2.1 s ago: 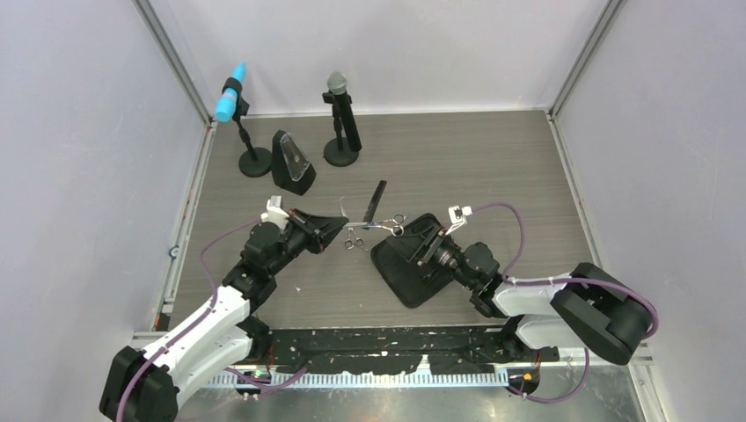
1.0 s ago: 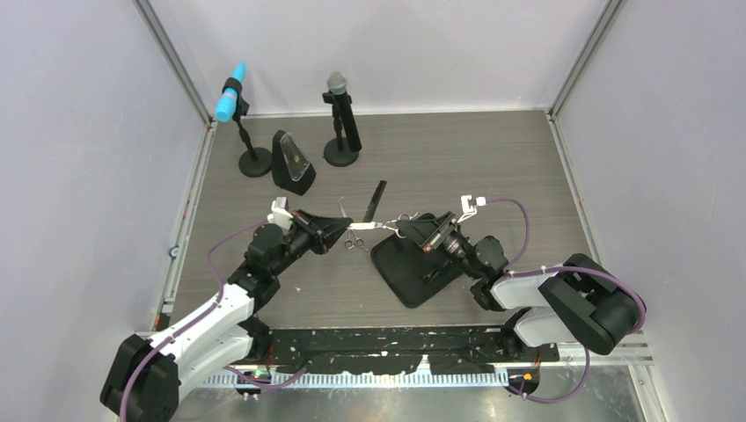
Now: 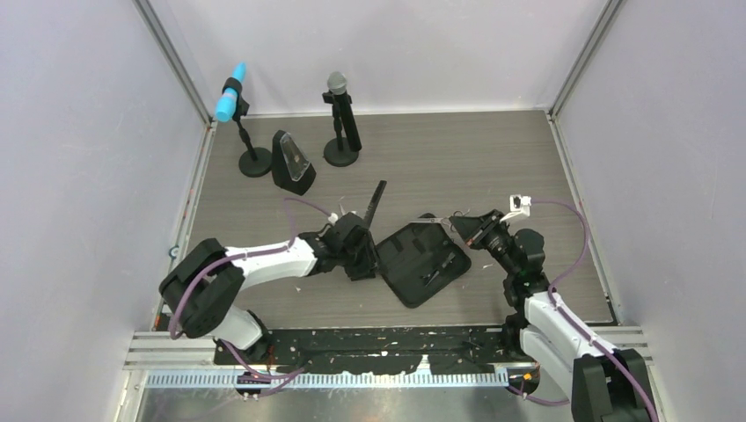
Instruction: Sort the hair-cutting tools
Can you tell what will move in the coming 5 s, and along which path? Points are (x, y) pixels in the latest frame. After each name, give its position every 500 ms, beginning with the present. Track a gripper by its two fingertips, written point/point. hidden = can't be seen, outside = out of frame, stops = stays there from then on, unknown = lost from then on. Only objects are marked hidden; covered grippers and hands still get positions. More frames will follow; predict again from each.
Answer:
black zip tool case: (422, 260) (424, 260) (414, 270) (392, 285) (389, 286) (387, 284) (387, 284) (386, 284) (384, 290) stops
silver thinning shears: (442, 222) (441, 228) (436, 239) (425, 255) (424, 259) (421, 261) (424, 258) (418, 261) (411, 268) (404, 276) (404, 279)
black hair clip: (439, 270) (442, 269) (428, 283) (401, 302) (398, 303) (395, 301) (395, 301) (393, 301) (389, 306) (386, 311) (385, 312)
robot's left gripper: (375, 273)/(385, 269) (384, 276)/(388, 274) (371, 278)/(371, 278) (344, 289)/(347, 289) (342, 289)/(346, 289) (340, 289)/(343, 289) stops
robot's right gripper: (452, 218)/(453, 218) (449, 224)/(450, 224) (447, 232)/(448, 232) (437, 247)/(438, 247) (433, 253)/(434, 253) (434, 252)/(434, 253) (437, 250)/(438, 250) (427, 251)/(427, 251) (413, 260)/(414, 261) (416, 258)/(421, 262) (429, 253)/(440, 256)

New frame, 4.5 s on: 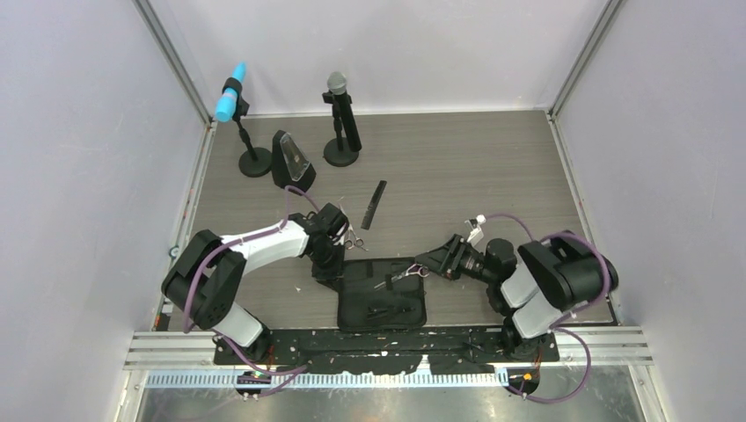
robot's left gripper: (339, 288)/(341, 288) (339, 286)/(341, 286) (339, 286)/(341, 286) (340, 284)/(341, 284) (341, 284)/(342, 284) (343, 286)/(344, 286) (343, 286)/(345, 286) (343, 288)/(345, 288) (339, 280)/(344, 280) (342, 265)/(353, 265) (385, 284)/(395, 285)
robot's right gripper: (417, 258)/(421, 262) (430, 252)/(441, 255) (429, 260)/(441, 257) (420, 260)/(430, 255) (423, 275)/(431, 272) (425, 274)/(435, 271) (430, 284)/(440, 282) (417, 290)/(426, 287) (413, 282)/(426, 277) (417, 283)/(432, 281) (414, 286)/(427, 286)

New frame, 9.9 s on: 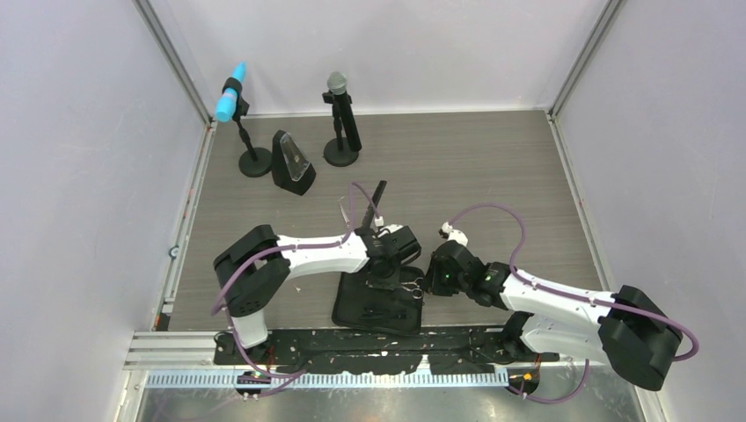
black zip tool case: (379, 298) (374, 297) (371, 297) stops
silver thinning shears: (397, 287) (392, 286) (389, 287) (385, 288) (381, 289) (379, 288) (382, 279) stops
black hair clip: (382, 315) (376, 313) (373, 314) (368, 315) (365, 315) (362, 313) (369, 308) stops
robot's left gripper: (389, 288)/(389, 288) (383, 287)/(383, 287) (384, 287)/(384, 287) (378, 288)/(378, 288) (375, 288)/(375, 288) (375, 285)/(375, 285) (376, 279)/(376, 279) stops
robot's right gripper: (421, 286)/(423, 287) (417, 286)/(419, 286) (397, 279)/(399, 279) (391, 286)/(393, 286) (386, 288)/(388, 288) (375, 296)/(376, 296) (379, 290)/(382, 288) (390, 276)/(394, 274) (382, 284)/(386, 282) (384, 272)/(390, 268) (384, 275)/(389, 272)

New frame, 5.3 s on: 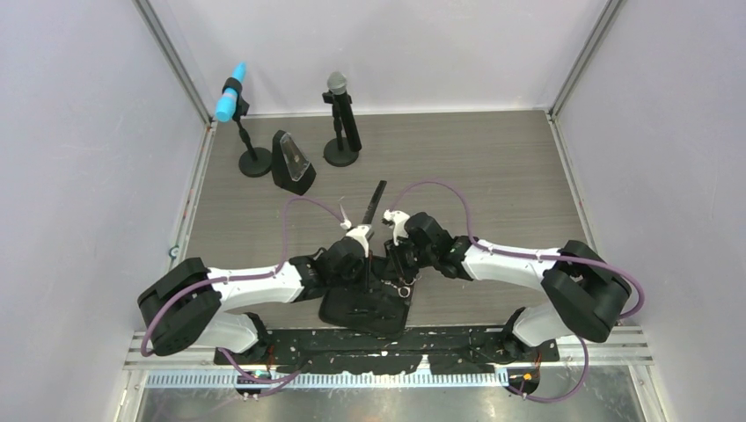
robot's right gripper: (382, 277)/(384, 276) (376, 299)/(378, 298) (380, 283)/(387, 276) (388, 282)/(396, 275) (390, 269)/(398, 263) (387, 278)/(392, 274) (383, 284)/(386, 282) (379, 283)/(382, 281) (380, 280)/(384, 279) (400, 262)/(407, 260) (417, 276)/(422, 276)

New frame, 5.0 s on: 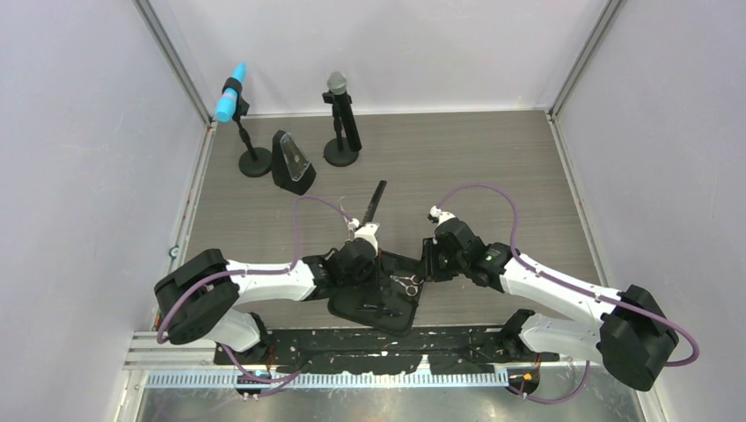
black zip tool case: (377, 290) (375, 291) (374, 293) (374, 293) (374, 295) (374, 295) (412, 280) stops
silver thinning shears: (395, 280) (390, 279) (380, 282) (377, 282) (377, 283) (377, 283) (405, 268) stops
silver hair scissors: (351, 228) (351, 228) (351, 228) (351, 228) (351, 228) (351, 228) (351, 228) hidden (351, 229) (347, 234) (330, 266)
black hair clip: (380, 308) (379, 308) (379, 310) (379, 310) (378, 311) (378, 311) (428, 286) stops
robot's left gripper: (388, 280)/(388, 280) (389, 280)/(389, 280) (389, 285)/(389, 285) (383, 280)/(394, 284) (327, 263)/(346, 263) (334, 282)/(352, 282) (380, 297)/(395, 295) (340, 247)/(365, 242) (341, 229)/(356, 227) (349, 226)/(352, 226) (332, 262)/(334, 262)
robot's right gripper: (417, 275)/(422, 274) (414, 282)/(418, 281) (397, 283)/(400, 282) (393, 282)/(396, 281) (401, 280)/(413, 276) (412, 294)/(425, 292) (426, 236)/(438, 235) (435, 215)/(455, 212) (450, 214)/(474, 214) (449, 214)/(473, 214) (440, 219)/(463, 217)

